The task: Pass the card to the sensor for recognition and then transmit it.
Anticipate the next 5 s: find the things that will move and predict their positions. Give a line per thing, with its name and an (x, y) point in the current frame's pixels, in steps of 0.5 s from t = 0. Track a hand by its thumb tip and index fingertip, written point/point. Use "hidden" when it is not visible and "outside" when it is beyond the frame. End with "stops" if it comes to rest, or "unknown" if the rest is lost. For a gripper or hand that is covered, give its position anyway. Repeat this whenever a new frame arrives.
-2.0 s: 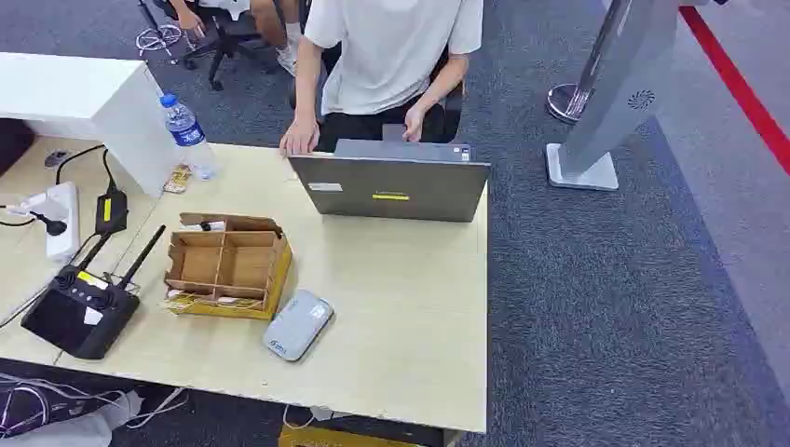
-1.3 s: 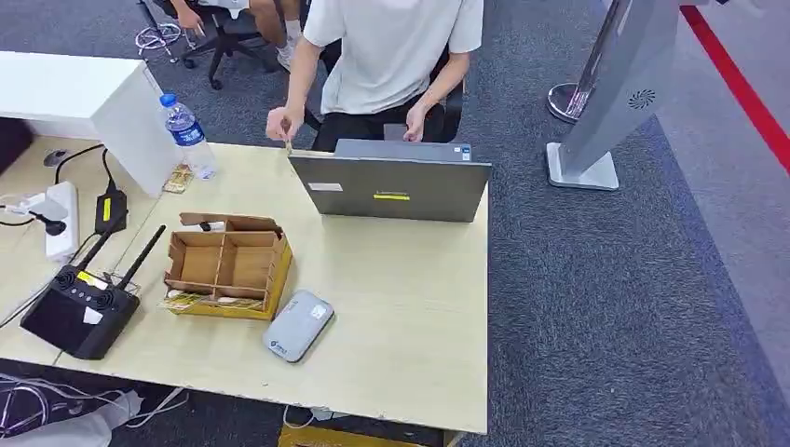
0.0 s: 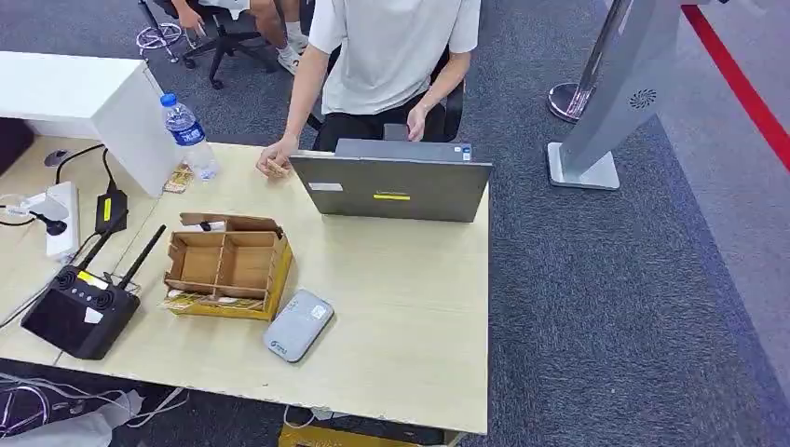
small printed card: (274, 165) (273, 167) (268, 165) (234, 123) (219, 50) (250, 10) (267, 28) (268, 36) (264, 41) (278, 82) (312, 153)
left robot hand: outside outside outside outside (263, 5)/(219, 0) (290, 21)/(253, 0) (289, 37)/(267, 0) (276, 44)/(268, 0) (274, 43)/(276, 26) (285, 89)/(288, 74) (307, 163)/(314, 151)
human hand on the left: (280, 165)/(269, 173) (279, 167)/(267, 172) (274, 165)/(262, 172) (241, 120)/(230, 128) (227, 45)/(214, 53) (261, 10)/(239, 20) (273, 19)/(257, 22) (278, 23)/(263, 27) (281, 46)/(272, 52) (296, 120)/(284, 127) (359, 85)/(363, 94)

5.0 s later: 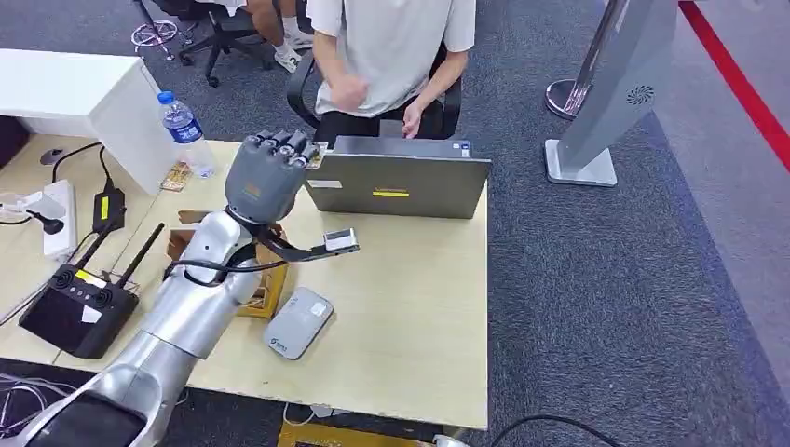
small printed card: (312, 153) (330, 213) (328, 255) (317, 268) (298, 282) (266, 295) (254, 306) (281, 311) (299, 315) (290, 311) (322, 256)
left robot hand: (307, 163)/(314, 151) (328, 221)/(339, 212) (334, 260)/(347, 254) (323, 273)/(335, 267) (303, 287)/(315, 280) (272, 300)/(284, 296) (259, 312)/(270, 312) (286, 317)/(298, 317) (303, 321)/(315, 320) (293, 316)/(306, 313) (318, 265)/(329, 255)
human hand on the left: (359, 85)/(363, 94) (475, 12)/(484, 18) (470, 30)/(479, 34) (471, 24)/(479, 26) (471, 27)/(481, 29) (469, 22)/(479, 24) (466, 29)/(476, 31) (468, 11)/(479, 10) (468, 13)/(479, 12) (468, 18)/(478, 18) (468, 30)/(478, 33)

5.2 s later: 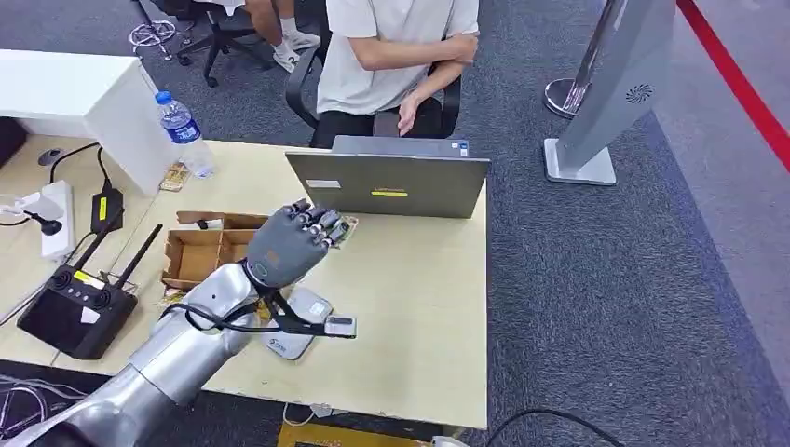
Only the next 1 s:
small printed card: (339, 230) (287, 97) (242, 86)
left robot hand: (332, 240)/(342, 227) (283, 104)/(290, 87) (238, 89)/(242, 62)
human hand on the left: (468, 36)/(478, 40) (427, 44)/(433, 51) (246, 99)/(242, 116)

